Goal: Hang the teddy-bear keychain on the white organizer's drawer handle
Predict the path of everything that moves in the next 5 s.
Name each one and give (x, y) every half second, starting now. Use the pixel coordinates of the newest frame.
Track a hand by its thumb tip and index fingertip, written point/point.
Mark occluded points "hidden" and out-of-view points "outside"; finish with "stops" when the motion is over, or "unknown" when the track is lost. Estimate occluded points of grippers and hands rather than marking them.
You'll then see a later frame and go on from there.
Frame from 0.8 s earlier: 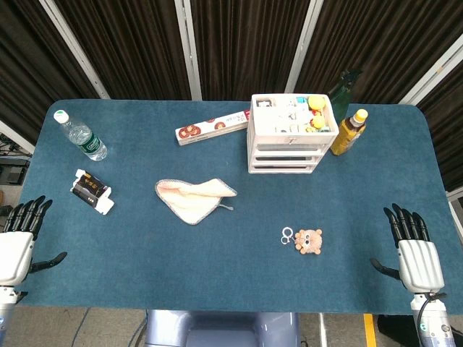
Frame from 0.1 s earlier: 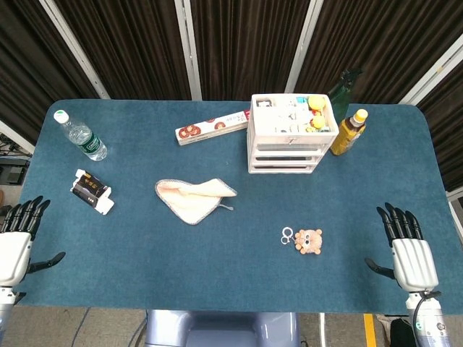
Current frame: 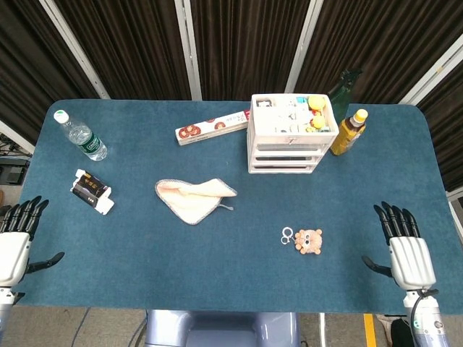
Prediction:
teddy-bear keychain: (305, 241) (305, 241) (305, 241) (305, 241) (305, 241) (305, 241) (305, 241) (303, 241) (301, 238) (295, 230) (291, 205)
right robot hand: (362, 257)/(374, 205) (328, 243)/(329, 211) (283, 249)/(286, 230) (283, 245)/(284, 232) (284, 240)/(283, 233) (285, 239)/(286, 233) (286, 239)/(286, 234) (284, 239)/(284, 234) (283, 232)/(284, 227) (286, 218)/(288, 214) (290, 194)/(294, 191)

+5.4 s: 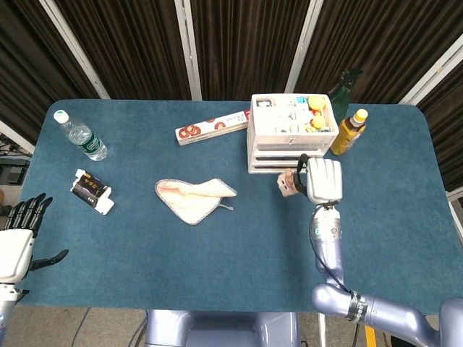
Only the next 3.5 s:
teddy-bear keychain: (289, 181) (288, 169) (286, 163) (286, 156) (287, 155) (285, 159) stops
right robot hand: (294, 174)/(298, 171) (295, 158)/(299, 155) (293, 148)/(297, 145) (292, 140)/(295, 138) (293, 140)/(296, 137) (294, 154)/(298, 142) (298, 174)/(306, 139) (328, 206)/(340, 157)

